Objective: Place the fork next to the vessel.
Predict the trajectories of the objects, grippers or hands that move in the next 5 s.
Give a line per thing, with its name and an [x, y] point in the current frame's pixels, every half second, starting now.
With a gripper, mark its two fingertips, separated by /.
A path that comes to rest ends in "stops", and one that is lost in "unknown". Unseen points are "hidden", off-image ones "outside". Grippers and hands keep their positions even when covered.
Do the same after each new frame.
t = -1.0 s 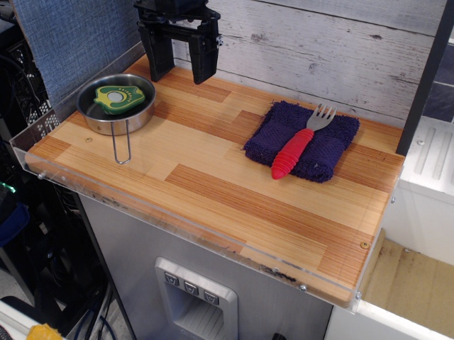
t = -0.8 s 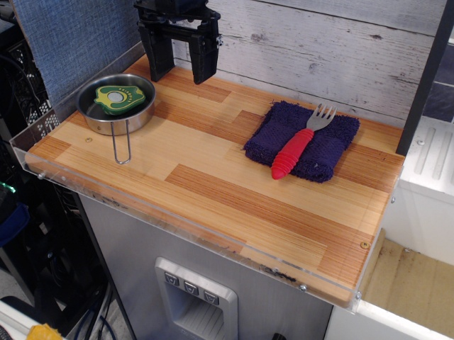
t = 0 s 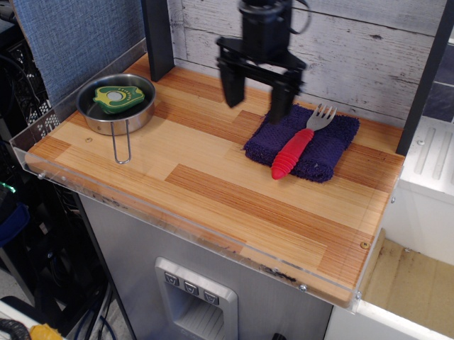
red-handled fork: [302, 141] [302, 141] [302, 141] [301, 141] [299, 141] [292, 130] [284, 118] [225, 92] [194, 94] [196, 111] [196, 115]
black robot gripper: [233, 107]/[275, 123] [259, 128]/[305, 145] [258, 136]/[303, 154] [260, 145]/[303, 162] [266, 149]/[300, 164] [266, 140]/[294, 151] [265, 130]/[289, 138] [207, 103]/[229, 110] [176, 105]/[196, 112] [176, 123]/[196, 130] [170, 123]/[203, 135]

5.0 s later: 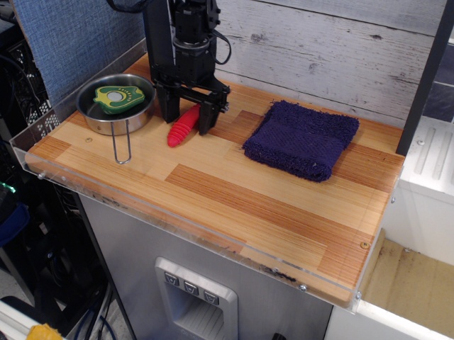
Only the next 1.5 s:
black robot gripper: [170, 123]/[203, 135] [162, 86]/[201, 98] [164, 83]/[204, 93] [164, 81]/[203, 92]

